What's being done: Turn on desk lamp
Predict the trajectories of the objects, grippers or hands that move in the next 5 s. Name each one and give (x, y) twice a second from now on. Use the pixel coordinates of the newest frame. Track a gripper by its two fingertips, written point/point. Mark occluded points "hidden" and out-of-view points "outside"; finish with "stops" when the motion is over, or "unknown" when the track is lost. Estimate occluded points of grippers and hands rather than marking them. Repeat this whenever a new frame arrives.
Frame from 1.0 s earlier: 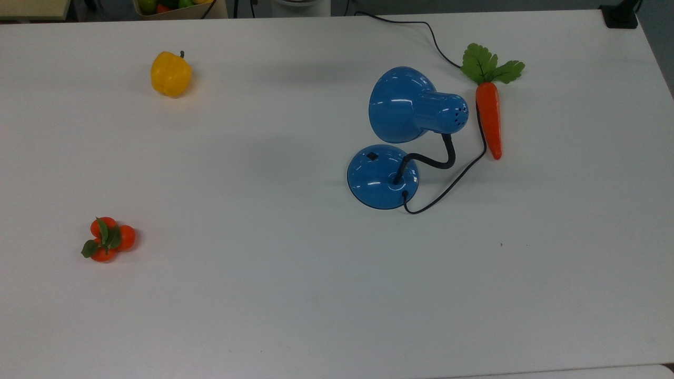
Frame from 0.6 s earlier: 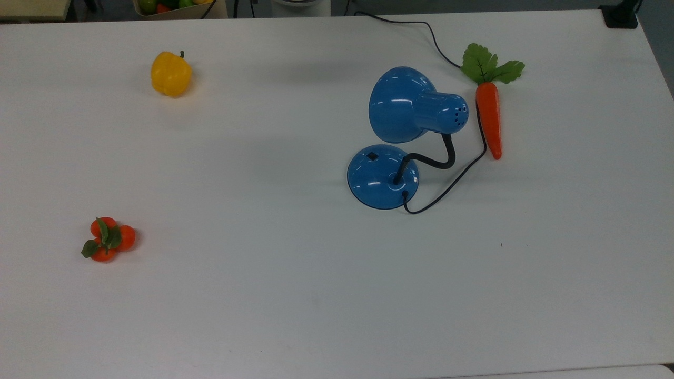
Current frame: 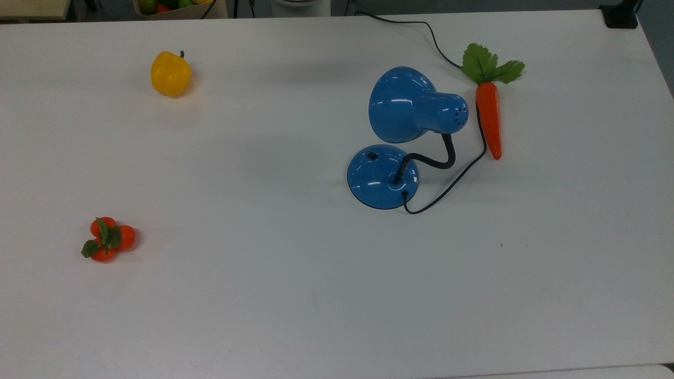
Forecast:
gripper: outside/(252, 3) (223, 5)/(231, 6) (244, 25)/(245, 25) (295, 69)/(296, 69) (325, 105)/(325, 105) (348, 136)/(349, 136) (361, 153)/(362, 153) (366, 157)/(366, 156) (371, 156)/(371, 156) (376, 159)/(376, 159) (377, 160)/(377, 160)

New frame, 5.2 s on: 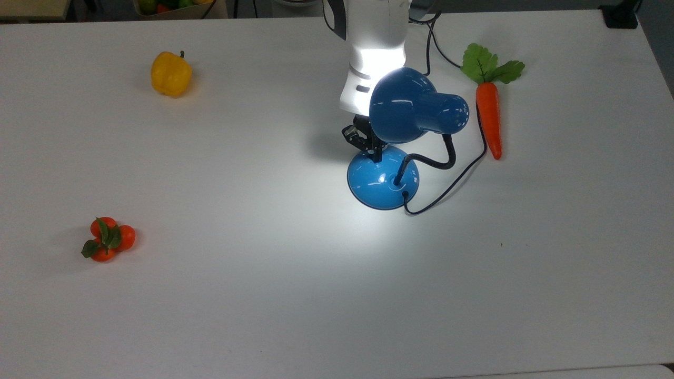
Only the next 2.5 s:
gripper: (376, 160)/(377, 160) (349, 147)/(350, 147) (283, 112)/(284, 112) (241, 53)/(244, 53) (207, 18)/(243, 23) (195, 12)/(252, 20)

